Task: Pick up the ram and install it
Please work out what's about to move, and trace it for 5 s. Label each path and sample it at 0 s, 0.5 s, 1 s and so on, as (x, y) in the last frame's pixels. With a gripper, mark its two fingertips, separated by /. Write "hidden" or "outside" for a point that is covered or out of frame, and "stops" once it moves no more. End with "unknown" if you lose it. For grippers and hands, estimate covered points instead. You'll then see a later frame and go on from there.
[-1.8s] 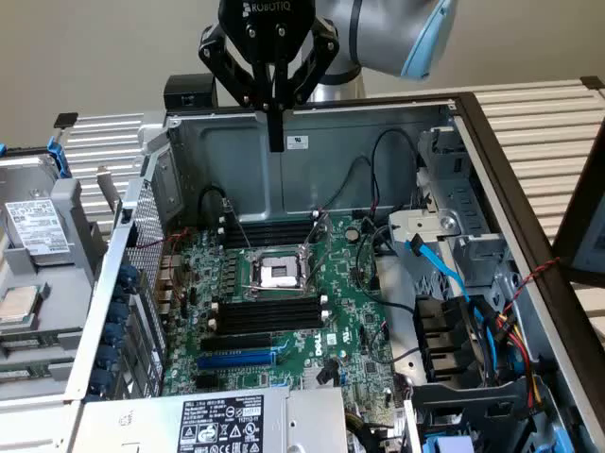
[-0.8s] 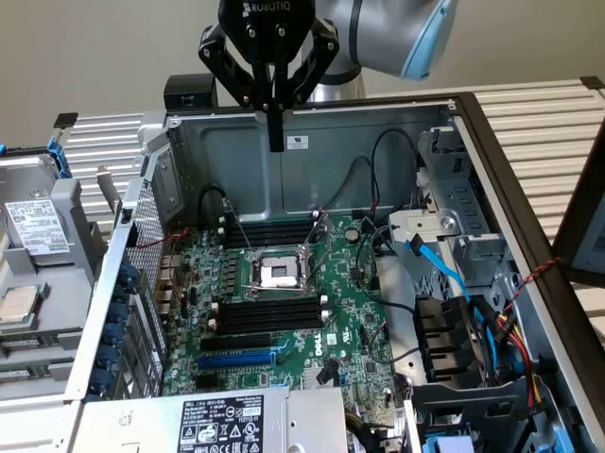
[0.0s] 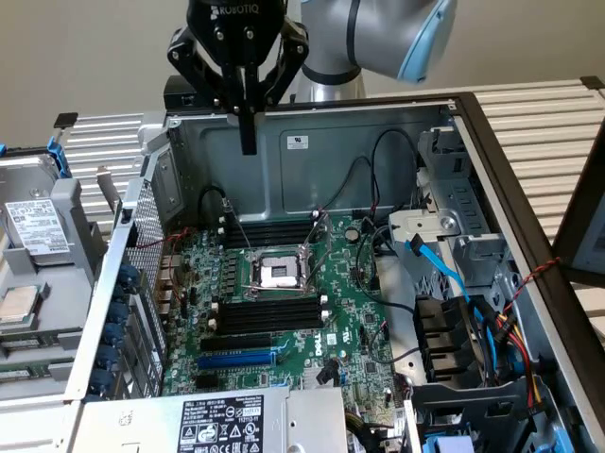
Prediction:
black Robotiq gripper: (246, 155)/(253, 155) (223, 158)/(230, 158) (200, 162)/(207, 162) (177, 166)/(184, 165) (154, 169)/(162, 168) (129, 173)/(137, 173) (105, 178)/(113, 177) (81, 181)/(89, 180) (58, 185)/(65, 184) (35, 189)/(42, 188) (14, 194)/(21, 193)

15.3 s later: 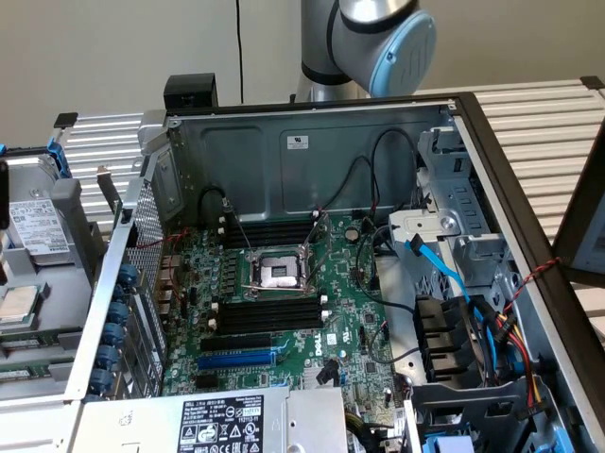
black Robotiq gripper: (0, 305)/(1, 283) (0, 309)/(4, 287) (0, 314)/(7, 291) (0, 322)/(12, 300) (3, 331)/(16, 308) (9, 339)/(22, 316) (14, 346)/(26, 322) (20, 353)/(31, 328) (25, 358)/(35, 335) (28, 364)/(38, 341) (31, 368)/(40, 346)

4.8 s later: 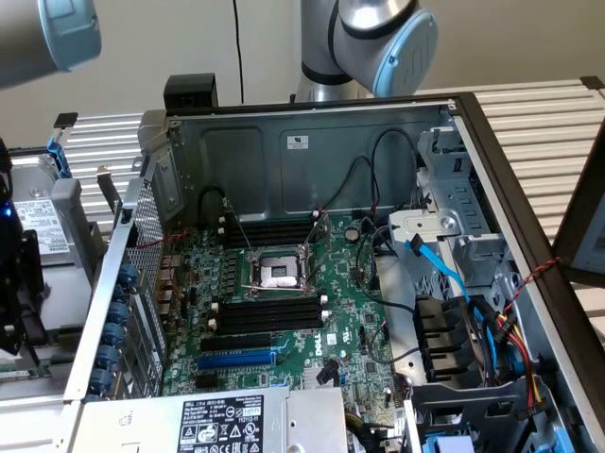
black Robotiq gripper: (30, 367)/(40, 344) (32, 370)/(41, 347) (33, 373)/(41, 349) (33, 375)/(41, 351) (34, 374)/(40, 354) (34, 373)/(39, 357) (35, 372)/(39, 360) (36, 371)/(38, 362) stops

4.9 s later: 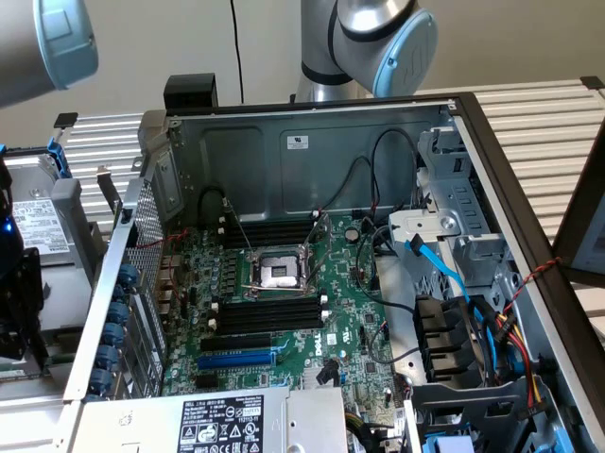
green RAM stick: (30, 372) (30, 372) (30, 372) (30, 372) (27, 360) (23, 348) (20, 337) (16, 325) (10, 311) (6, 295) (3, 278)
black Robotiq gripper: (37, 372)/(39, 364) (36, 371)/(37, 366) (36, 371)/(37, 366) (36, 371)/(37, 366) (29, 360)/(31, 355) (23, 349)/(24, 344) (16, 338)/(18, 333) (9, 327)/(11, 322) (2, 313)/(2, 309) (0, 298)/(0, 293) outside

